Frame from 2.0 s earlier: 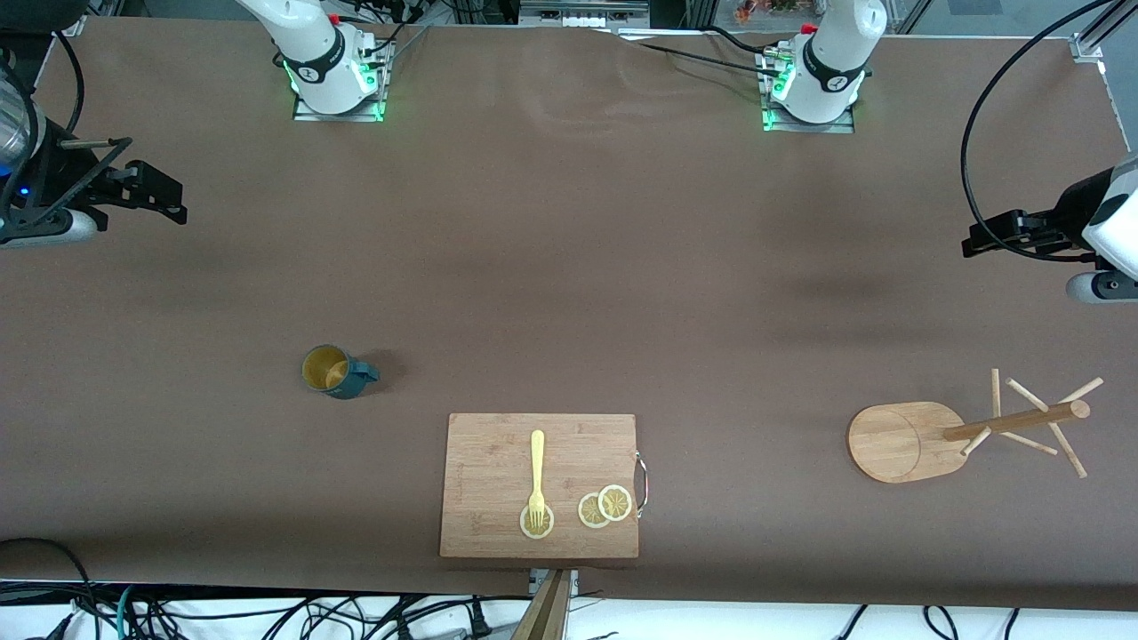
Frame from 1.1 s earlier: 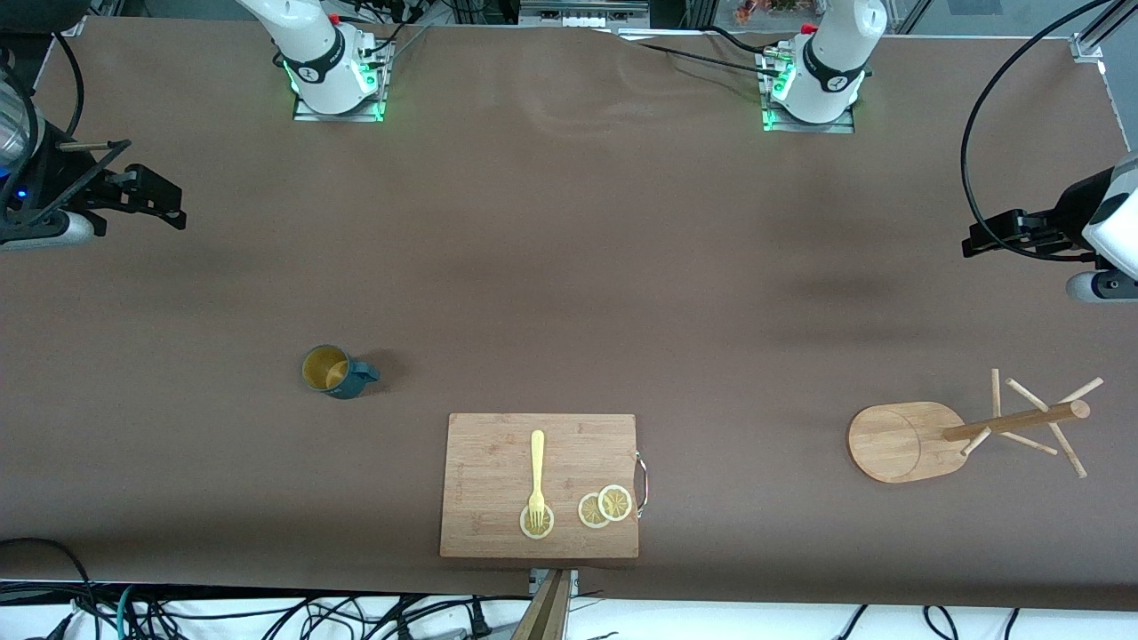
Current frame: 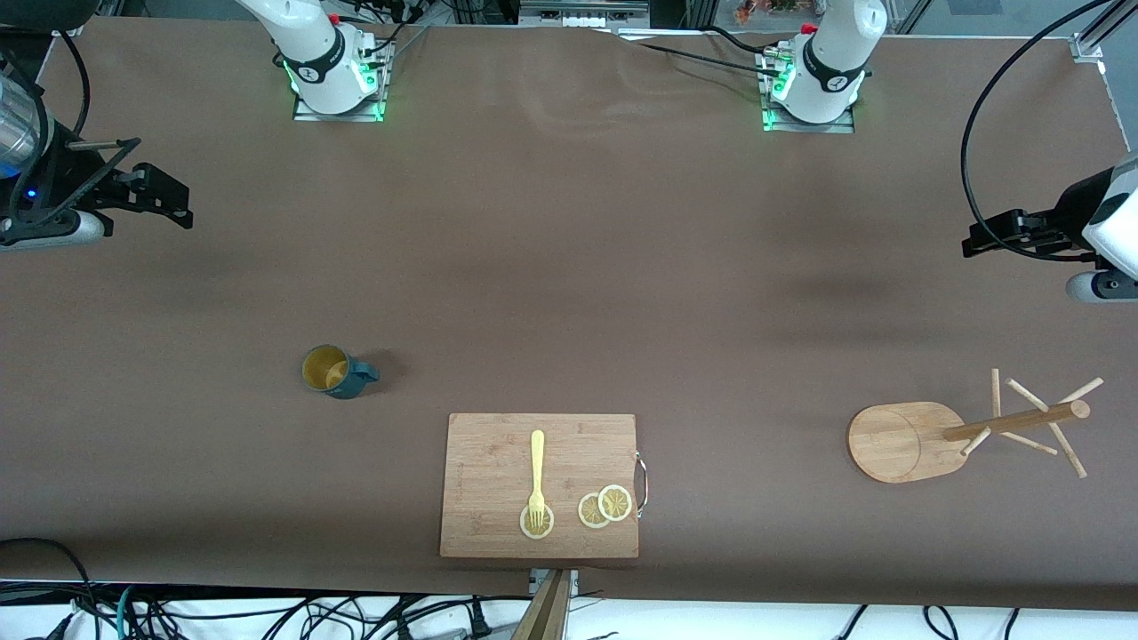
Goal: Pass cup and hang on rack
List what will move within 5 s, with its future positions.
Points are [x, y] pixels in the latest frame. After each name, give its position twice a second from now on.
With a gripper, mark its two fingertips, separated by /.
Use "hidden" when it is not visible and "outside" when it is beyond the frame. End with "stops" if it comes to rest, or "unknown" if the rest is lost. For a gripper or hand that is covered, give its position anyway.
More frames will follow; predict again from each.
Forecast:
robot's right gripper: [114, 229]/[187, 222] [116, 230]/[188, 224] [138, 250]/[207, 243] [172, 280]/[236, 272] [182, 310]/[243, 303] [196, 335]/[256, 328] [233, 375]/[288, 368] [261, 375]/[313, 368] [272, 373]/[316, 366] [281, 372]/[313, 367] [286, 370]/[312, 367]

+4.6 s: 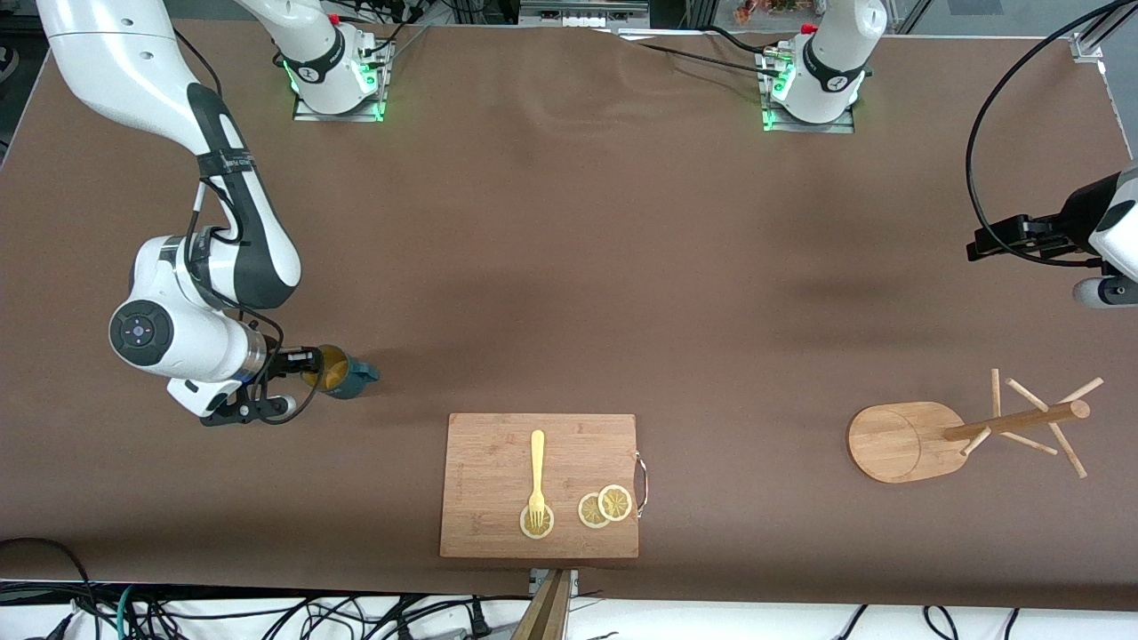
teal cup with yellow interior: [338, 372] [338, 372] [338, 372] [338, 372] [342, 370] [397, 356] [478, 331] [590, 284] [666, 256] stops
robot's right gripper: [282, 371]/[313, 367] [288, 370]/[312, 366] [293, 369]/[313, 367] [299, 369]/[308, 367] [304, 368]/[306, 368] [341, 362]/[343, 362] [440, 328]/[442, 328] [568, 269]/[570, 269] [642, 242]/[644, 242] [646, 245]/[647, 245] [640, 249]/[654, 249]

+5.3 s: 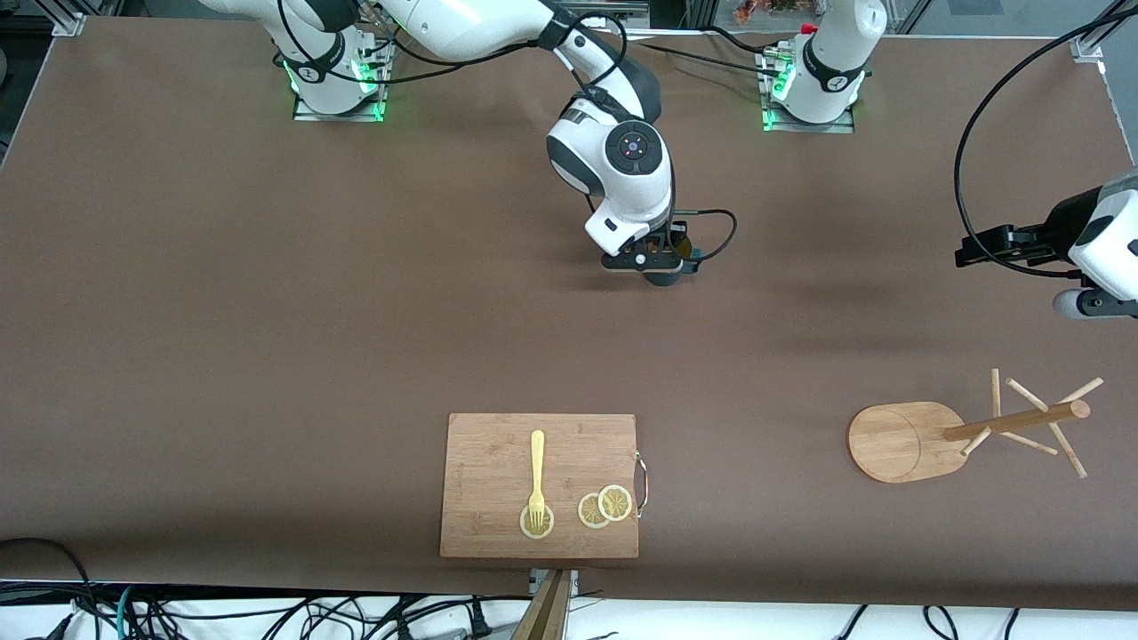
robot's left gripper: [959, 259]/[1024, 257] [959, 259]/[1024, 258] [950, 260]/[1014, 260] [926, 260]/[987, 262] [903, 245]/[954, 277] [837, 246]/[854, 298] [792, 253]/[794, 305] [748, 261]/[747, 308] [734, 265]/[731, 309] [717, 258]/[714, 300] [702, 256]/[699, 298]
robot's right gripper: [634, 249]/[659, 249] [544, 270]/[596, 275] [320, 304]/[383, 311] [168, 244]/[234, 247] [132, 209]/[201, 210] [129, 212]/[201, 214] [111, 215]/[186, 217] [129, 214]/[203, 215] [135, 217]/[208, 218] stops

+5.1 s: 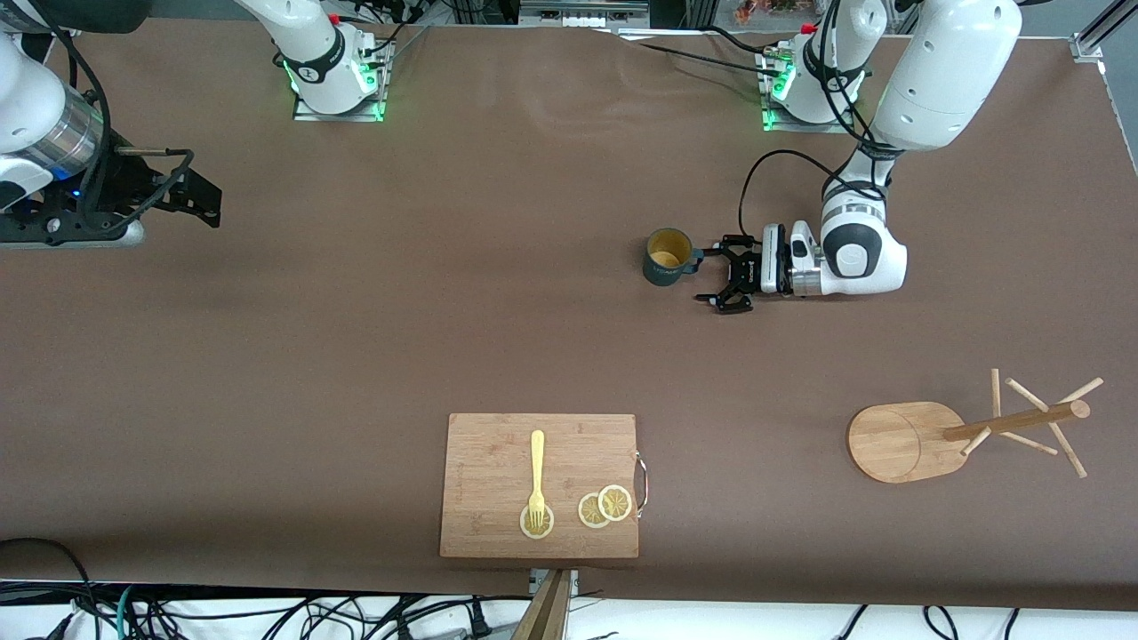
teal cup with yellow interior: [670, 256] [670, 256] [669, 256] [667, 259] [679, 273] [742, 287] [843, 298] [919, 314] [962, 331] [980, 345] [1000, 362]
robot's left gripper: [700, 256]/[697, 298] [689, 252]/[687, 293] [682, 258]/[681, 282] [680, 265]/[679, 274] [684, 272]/[685, 282] [748, 259]/[749, 270] [846, 256]/[844, 262] [923, 269]/[915, 272] [967, 287]/[955, 289] [976, 300]/[963, 302] [996, 317]/[982, 318]

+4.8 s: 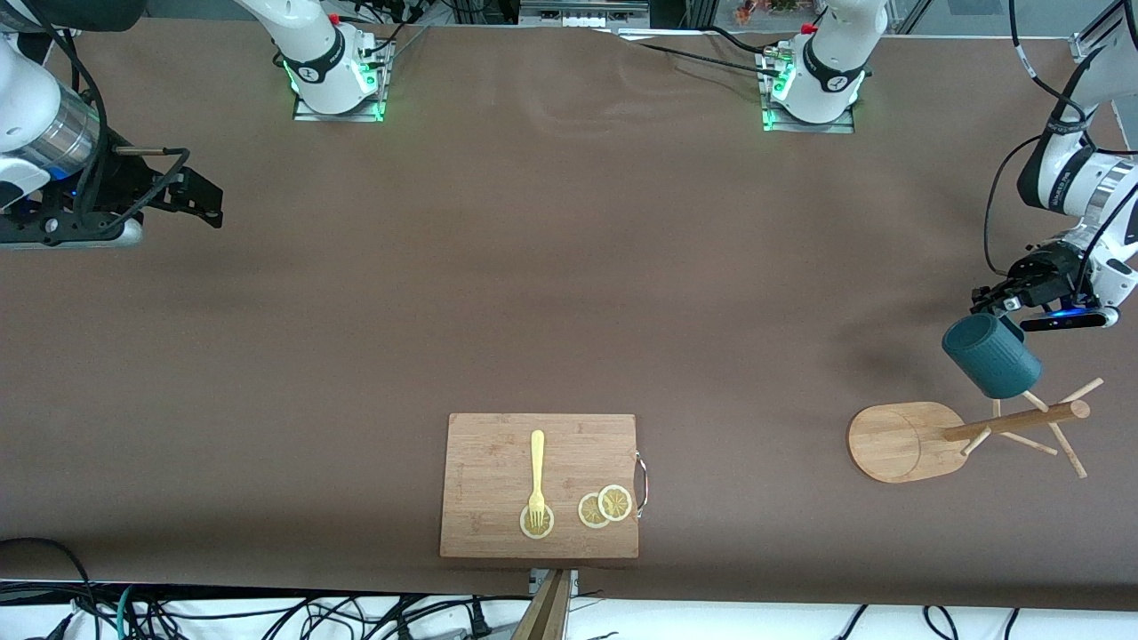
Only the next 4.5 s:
teal cup with yellow interior: [992, 356] [1013, 371] [1025, 383] stops
robot's left gripper: [990, 313]/[976, 314] [1006, 328]/[992, 330] [1024, 344]/[1007, 346] [1047, 343]/[991, 350] [1042, 308]/[996, 314] [1059, 254]/[1037, 266] [1038, 232]/[1063, 240] [961, 240]/[1025, 255] [955, 237]/[1027, 244] [954, 237]/[1026, 238]

